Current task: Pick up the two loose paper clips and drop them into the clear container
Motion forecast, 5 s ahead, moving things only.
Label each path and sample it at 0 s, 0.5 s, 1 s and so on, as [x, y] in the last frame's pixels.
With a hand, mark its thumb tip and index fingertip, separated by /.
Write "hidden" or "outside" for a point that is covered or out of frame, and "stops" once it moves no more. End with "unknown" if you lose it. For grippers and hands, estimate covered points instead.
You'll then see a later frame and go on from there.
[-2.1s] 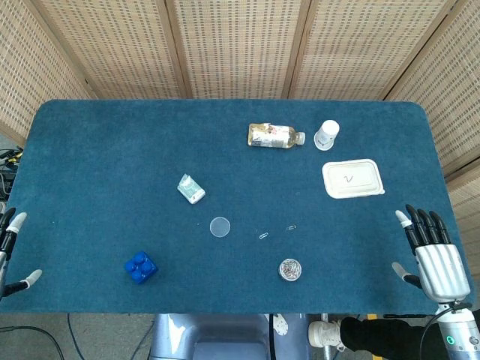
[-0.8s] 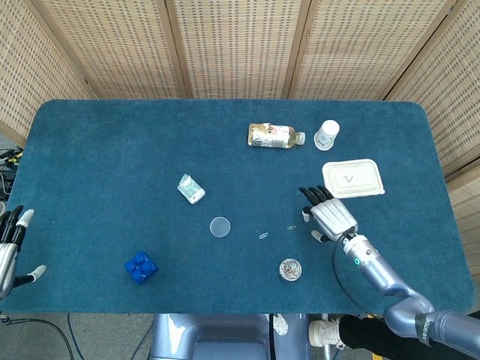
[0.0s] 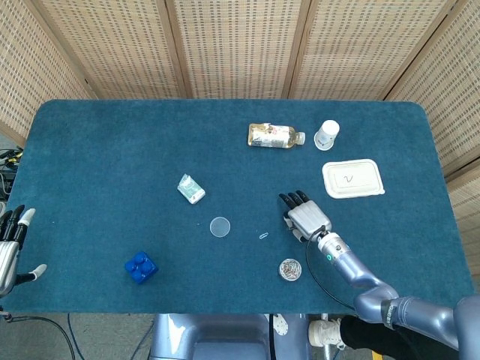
silver paper clip: [292, 227] [292, 227] [292, 228] [291, 229] [290, 231] [297, 247] hidden hidden hidden [290, 269] [290, 269]
right robot hand: [294, 231]/[290, 226] [295, 231]/[290, 226] [294, 231]/[290, 227] [291, 230]/[289, 227] [291, 231]/[289, 228] [298, 247]/[295, 242] [300, 268]/[296, 264] [296, 274]/[291, 269] [296, 272]/[291, 268] [296, 270]/[280, 251] [287, 250]/[271, 229]

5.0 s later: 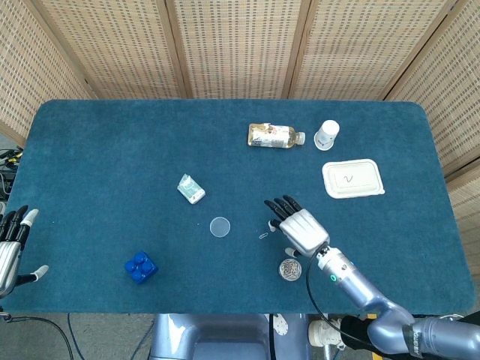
right robot hand: [287, 250]/[271, 229] [267, 237]/[261, 227] [264, 238]/[260, 230] [264, 239]/[260, 232] [264, 239]/[261, 233] [263, 239]/[261, 235] [263, 239]/[261, 236] [263, 238]/[261, 236] [265, 236]/[263, 233] [280, 250]/[278, 246] [293, 268]/[290, 265]

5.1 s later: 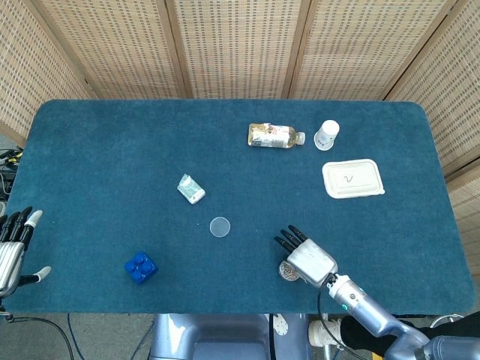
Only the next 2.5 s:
right robot hand: [295, 272]/[293, 268] [293, 275]/[290, 271] [295, 274]/[291, 269] [299, 270]/[287, 258] [330, 260]/[321, 231] [371, 254]/[370, 203]

